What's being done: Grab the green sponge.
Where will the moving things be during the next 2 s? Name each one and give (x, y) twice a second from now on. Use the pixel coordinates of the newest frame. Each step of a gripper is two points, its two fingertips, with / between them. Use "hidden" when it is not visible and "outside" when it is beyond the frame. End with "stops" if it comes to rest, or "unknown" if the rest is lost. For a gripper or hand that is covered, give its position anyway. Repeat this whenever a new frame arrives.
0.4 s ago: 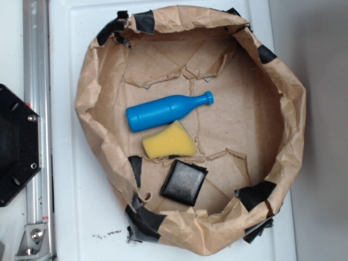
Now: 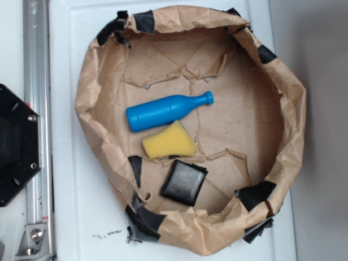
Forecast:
blue plastic bottle: (166, 111) (166, 111) (166, 111) (160, 99) (160, 99)
black robot gripper: outside (134, 107)/(124, 159) (190, 87)/(185, 136) (172, 106)/(165, 155) (175, 125)/(169, 152)

